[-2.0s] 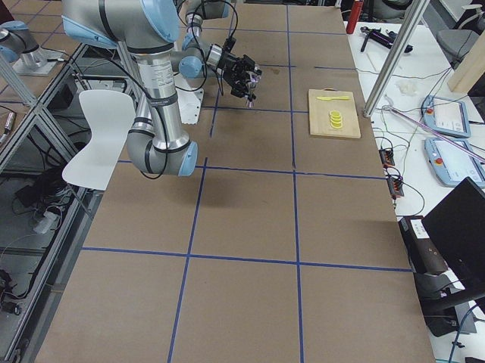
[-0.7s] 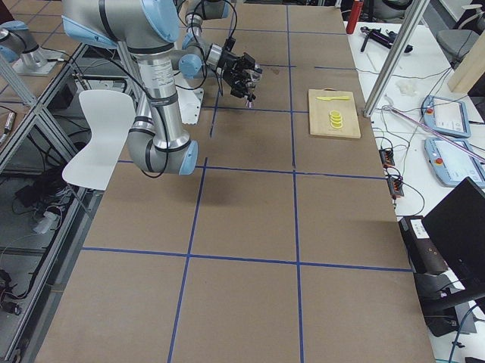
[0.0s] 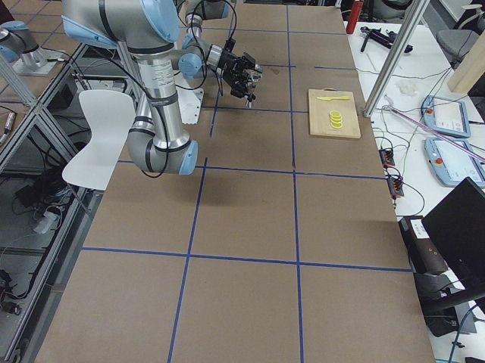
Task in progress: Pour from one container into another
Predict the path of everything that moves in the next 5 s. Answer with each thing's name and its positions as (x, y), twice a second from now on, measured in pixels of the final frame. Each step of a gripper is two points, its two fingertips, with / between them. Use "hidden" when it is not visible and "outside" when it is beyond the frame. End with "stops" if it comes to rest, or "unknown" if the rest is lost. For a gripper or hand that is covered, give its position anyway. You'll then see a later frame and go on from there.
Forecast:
clear glass cup: (255, 75) (255, 75) (256, 72) (256, 70) (255, 71) (254, 81) (252, 101) (251, 116) (251, 118) stops
steel jigger: (249, 95) (249, 95) (249, 95) (249, 94) (249, 91) (250, 85) (252, 74) (253, 63) (254, 53) (255, 42) (255, 34)
robot's left gripper: (252, 103)/(250, 105) (252, 103)/(250, 105) (252, 103)/(249, 105) (252, 102)/(250, 104) (252, 100)/(250, 102) (253, 95)/(250, 97) (255, 85)/(252, 86) (255, 68)/(252, 70) (256, 49)/(254, 51) (257, 41)/(256, 43) (256, 40)/(255, 42)
robot's right gripper: (258, 81)/(262, 73) (258, 81)/(262, 73) (258, 77)/(262, 70) (259, 75)/(263, 69) (258, 73)/(261, 72) (257, 80)/(258, 84) (255, 107)/(256, 114) (255, 119)/(255, 126) (255, 123)/(255, 130) stops

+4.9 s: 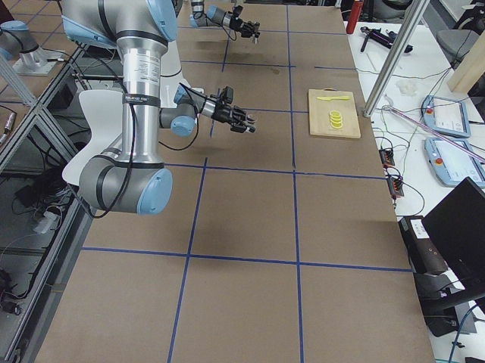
steel jigger: (255, 33) (252, 36) (249, 38) (248, 41) (247, 44) stops
robot's left gripper: (257, 40)/(255, 42) (253, 42)/(252, 44) (250, 44)/(250, 46) (249, 48)/(248, 50) (248, 51)/(247, 52) (247, 52)/(246, 53) (247, 52)/(246, 54) (246, 53)/(246, 54) (246, 53)/(245, 55) (246, 51)/(243, 56) (246, 50)/(241, 57)

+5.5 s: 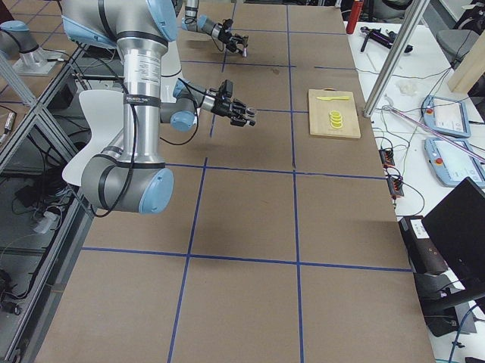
clear glass cup: (252, 115) (252, 115) (252, 114) (251, 114) (251, 115) (251, 115) (251, 117) (251, 124) (251, 135) (251, 147) (251, 160)
robot's left gripper: (245, 52)/(240, 58) (243, 51)/(238, 58) (240, 51)/(234, 56) (238, 47)/(231, 52) (241, 41)/(233, 46) (247, 32)/(239, 38) (264, 25)/(257, 32) (270, 22)/(265, 28) (266, 21)/(262, 25) (266, 18)/(261, 22) (265, 17)/(260, 21)
robot's right gripper: (255, 117)/(255, 124) (255, 116)/(255, 124) (255, 116)/(255, 124) (254, 116)/(255, 124) (254, 117)/(255, 124) (254, 118)/(254, 126) (254, 119)/(254, 127) (255, 125)/(255, 133) (255, 137)/(255, 144) (255, 151)/(255, 159) (255, 159)/(255, 167)

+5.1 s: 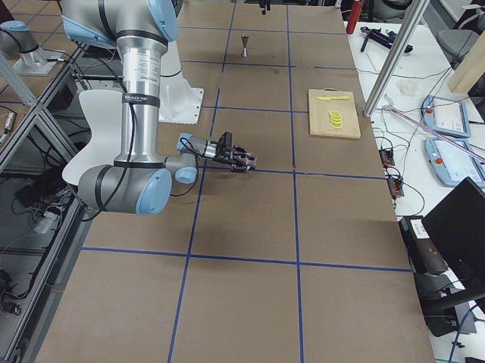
clear glass cup: (251, 162) (251, 165) (251, 169) stops
robot's right gripper: (255, 160)/(255, 169) (255, 165)/(255, 174) (255, 166)/(255, 175) (255, 167)/(255, 176) (254, 169)/(254, 179) (253, 167)/(253, 180) (248, 161)/(249, 178) (236, 162)/(238, 179) (229, 166)/(231, 184) (232, 176)/(235, 195) (234, 197)/(239, 218)

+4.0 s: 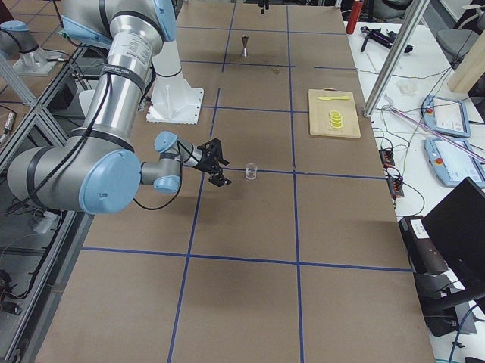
robot's left gripper: (263, 16)/(259, 20) (262, 15)/(258, 20) (260, 15)/(256, 20) (259, 12)/(255, 17) outside/(257, 4) outside outside outside outside stops
robot's right gripper: (228, 166)/(230, 183) (232, 175)/(235, 194) (234, 195)/(238, 216) (238, 210)/(243, 233) (242, 211)/(246, 235) (244, 212)/(248, 237) (239, 216)/(241, 241) (239, 214)/(241, 240) (239, 215)/(241, 241) stops

